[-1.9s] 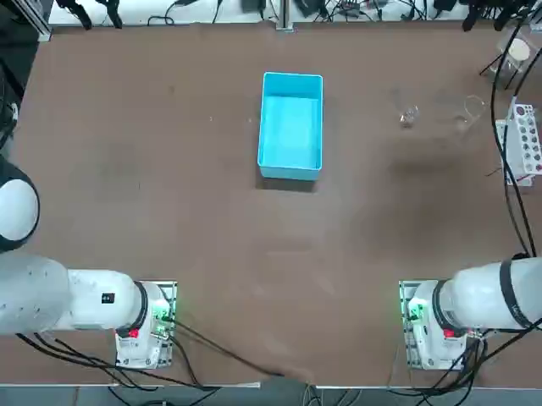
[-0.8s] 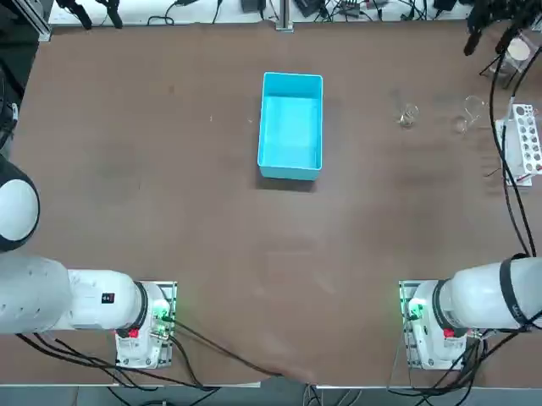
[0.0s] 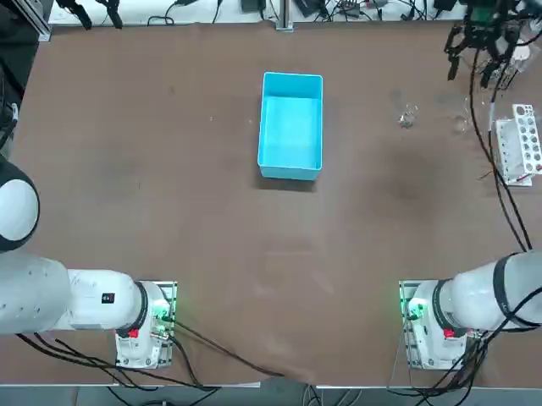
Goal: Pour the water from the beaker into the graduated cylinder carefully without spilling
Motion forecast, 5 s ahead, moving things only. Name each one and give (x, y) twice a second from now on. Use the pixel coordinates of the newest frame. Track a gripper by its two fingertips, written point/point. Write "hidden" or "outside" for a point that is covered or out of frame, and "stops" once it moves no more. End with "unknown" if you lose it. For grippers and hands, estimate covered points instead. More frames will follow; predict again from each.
right gripper: (451, 79)/(484, 86) (420, 88)/(441, 97) (403, 103)/(417, 118) (397, 109)/(406, 128) (401, 108)/(407, 128) (401, 110)/(406, 129) (404, 112)/(409, 131) (407, 112)/(411, 129) (410, 112)/(413, 126) (410, 111)/(414, 124) (421, 100)/(426, 114)

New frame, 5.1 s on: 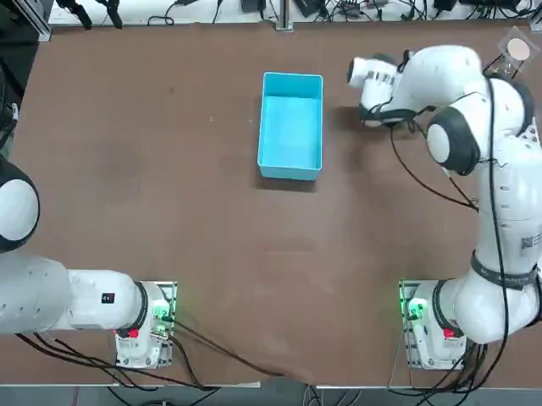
small clear glass beaker: hidden hidden hidden hidden (473, 89) (471, 95) (472, 97) (472, 99) (472, 100) (472, 98) (475, 96)
right gripper: (427, 96)/(431, 110) (456, 77)/(460, 91) (471, 79)/(474, 95) (472, 81)/(474, 96) (473, 83)/(474, 98) (472, 89)/(473, 105) (474, 94)/(475, 110) (474, 96)/(474, 113) (473, 96)/(474, 113) (473, 94)/(474, 110) (475, 90)/(477, 106)

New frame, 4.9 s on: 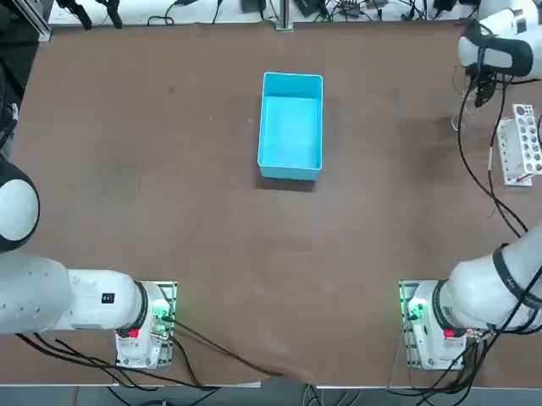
small clear glass beaker: (476, 96) (473, 96) hidden hidden hidden hidden hidden hidden hidden (415, 112) (415, 112)
right gripper: (476, 91)/(478, 107) (473, 87)/(476, 102) (440, 89)/(443, 104) (414, 96)/(418, 111) (410, 104)/(414, 118) (412, 105)/(417, 119) (415, 107)/(419, 120) (413, 104)/(419, 123) (407, 106)/(413, 128) (395, 95)/(402, 114) (394, 83)/(405, 100)

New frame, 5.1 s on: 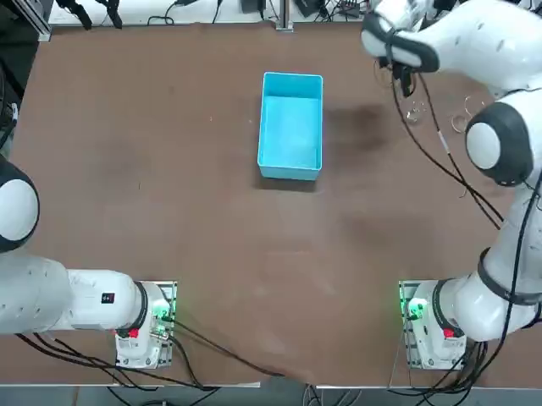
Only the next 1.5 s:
right gripper: (395, 79)/(407, 96) (405, 64)/(424, 78) (423, 57)/(451, 64) (440, 49)/(471, 52)

